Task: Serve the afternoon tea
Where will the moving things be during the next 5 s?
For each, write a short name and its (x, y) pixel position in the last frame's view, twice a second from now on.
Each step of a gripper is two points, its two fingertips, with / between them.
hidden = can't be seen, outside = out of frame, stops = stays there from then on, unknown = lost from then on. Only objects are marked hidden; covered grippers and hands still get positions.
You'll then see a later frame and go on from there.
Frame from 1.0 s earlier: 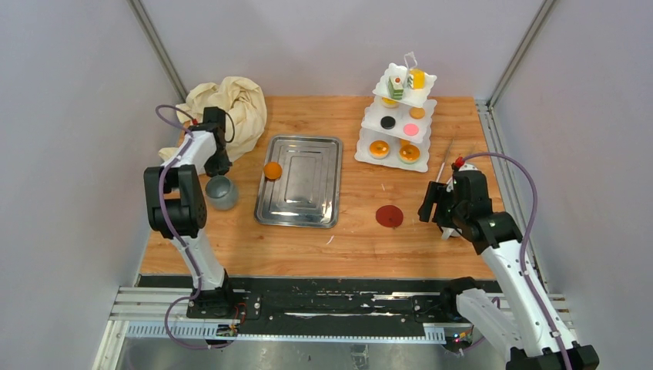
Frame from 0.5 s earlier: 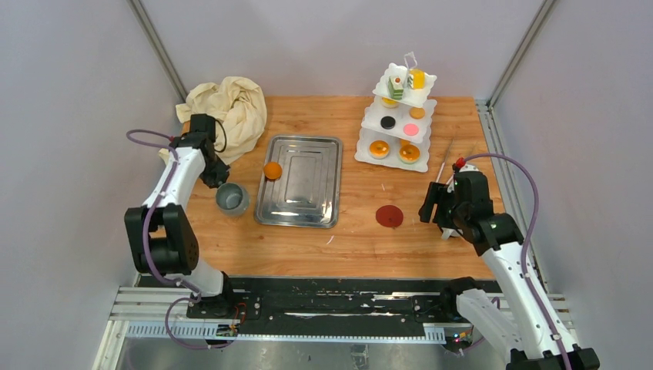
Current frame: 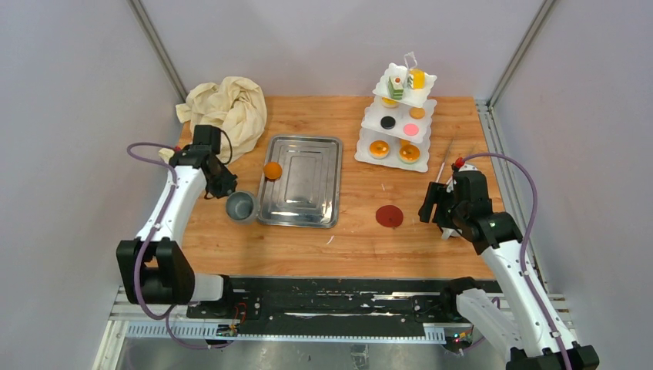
grey mug: (241, 206) (286, 219) (336, 230) (353, 235) (359, 232) (359, 232) (359, 232) (359, 232) (355, 235) (351, 237) hidden
robot's left gripper: (229, 193)/(234, 189) (276, 204)/(281, 201) (323, 212)/(329, 209) (343, 220)/(348, 217) (347, 219)/(363, 210) (350, 215)/(367, 206) (298, 192)/(317, 182) (273, 189)/(298, 185) (265, 187)/(291, 184) (248, 186)/(275, 181) (249, 189)/(276, 184)
robot's right gripper: (421, 212)/(444, 216) (421, 212)/(443, 216) (422, 212)/(444, 217) (422, 213)/(445, 218) (423, 214)/(446, 219) (420, 214)/(442, 219) (378, 208)/(398, 209) (345, 208)/(364, 207) (318, 232)/(335, 224) (318, 261)/(334, 248) (343, 258)/(363, 247)

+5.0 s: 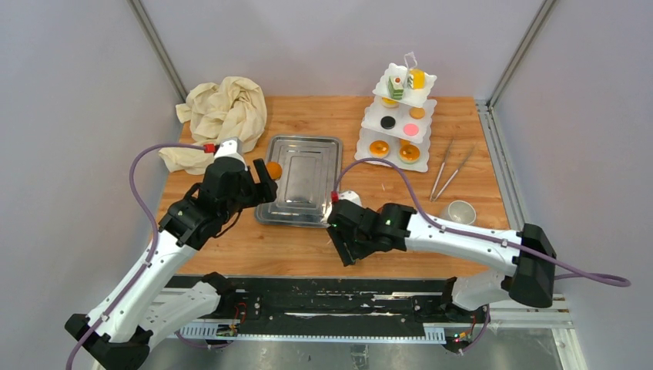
robot's right gripper: (343, 258)/(364, 247) (343, 259)/(362, 253) (361, 243)/(365, 242) (397, 226)/(401, 226) (393, 229)/(397, 229) (390, 229)/(394, 229) (388, 227)/(392, 227) (390, 223)/(395, 223) (389, 221)/(393, 220) (384, 220)/(388, 220) (383, 222)/(390, 221)

